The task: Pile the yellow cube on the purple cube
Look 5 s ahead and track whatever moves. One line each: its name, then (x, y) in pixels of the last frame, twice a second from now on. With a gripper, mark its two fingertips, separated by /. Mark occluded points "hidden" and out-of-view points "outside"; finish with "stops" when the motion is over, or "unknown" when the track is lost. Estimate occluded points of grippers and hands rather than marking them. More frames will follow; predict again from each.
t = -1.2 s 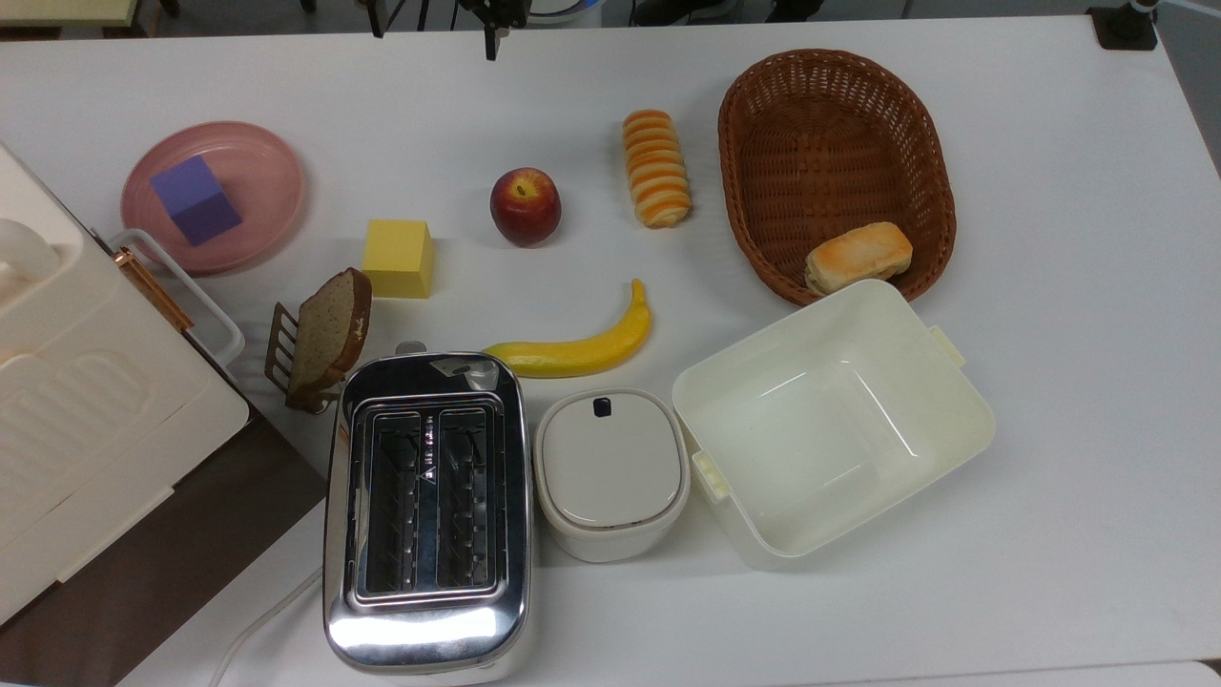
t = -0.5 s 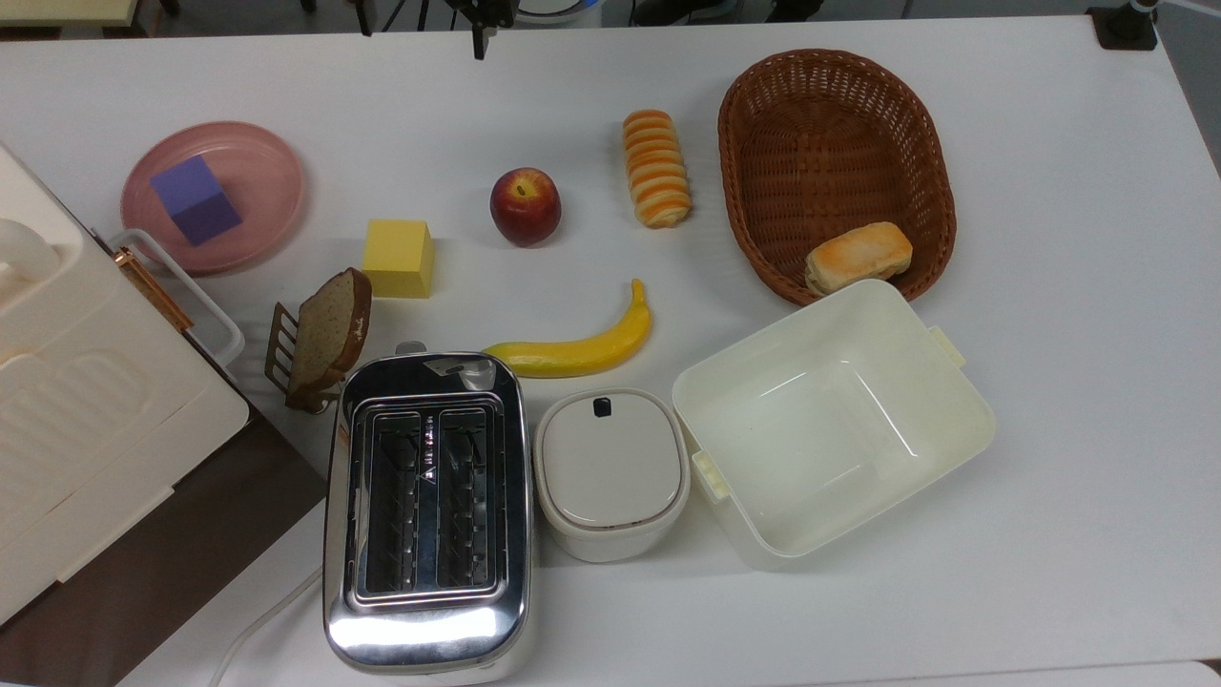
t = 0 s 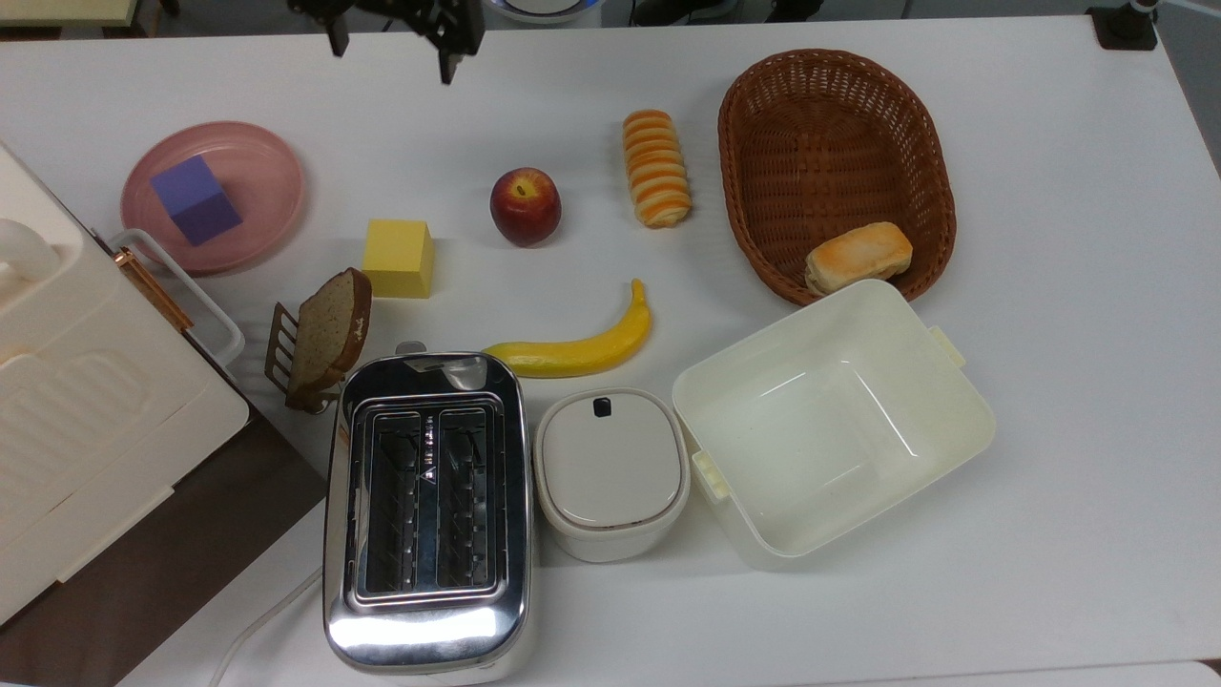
yellow cube: (399, 258) (399, 258) (399, 258) (399, 258) (399, 258) (399, 258) (399, 258) (397, 259) (388, 235) (274, 172) (205, 143)
black robot gripper: (338, 53)/(446, 82) (316, 135)/(415, 163) (313, 177)/(412, 196) (318, 206)/(415, 221) (332, 225)/(427, 236) (348, 242)/(440, 252) (351, 262)/(435, 273) (365, 263)/(421, 276) (354, 229)/(411, 248) (235, 151)/(286, 182) (166, 121)/(209, 153)

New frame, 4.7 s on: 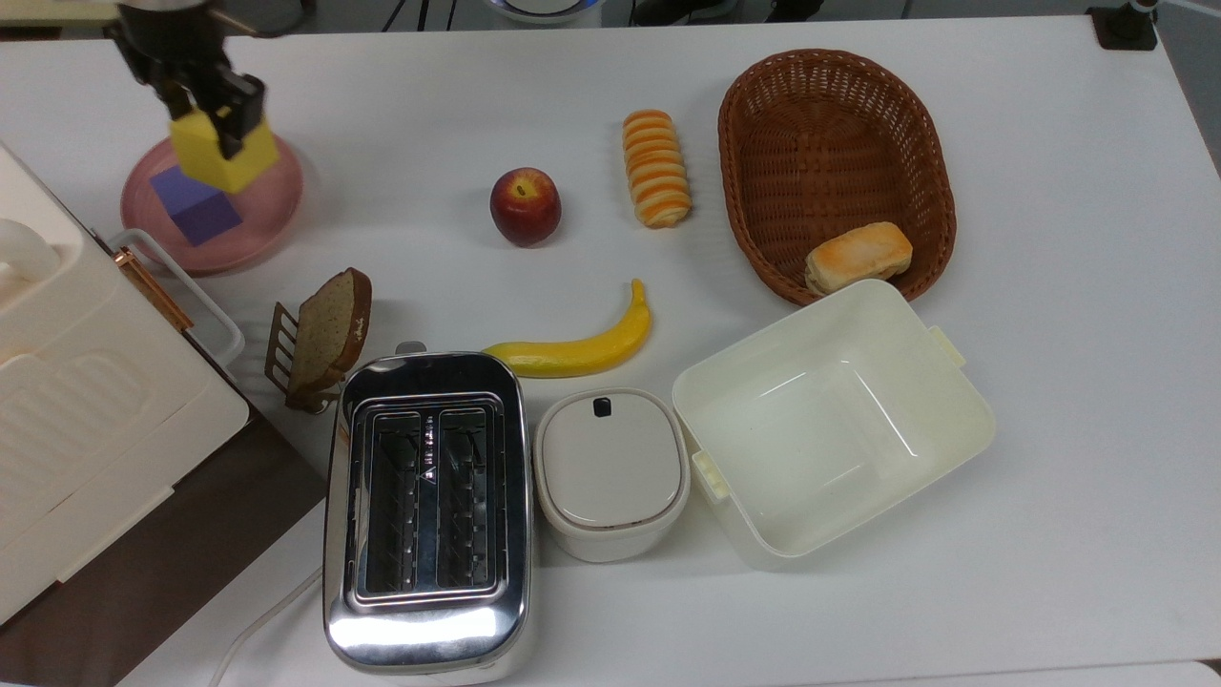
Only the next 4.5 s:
yellow cube: (223, 147) (197, 141) (179, 141) (174, 152) (175, 164) stops
black robot gripper: (183, 122)/(229, 156) (158, 120)/(199, 152) (141, 122)/(179, 152) (138, 133)/(174, 165) (139, 145)/(177, 177) (126, 135)/(186, 182) (147, 60)/(231, 111) (380, 58)/(487, 89) (406, 63)/(517, 85) (372, 61)/(483, 82)

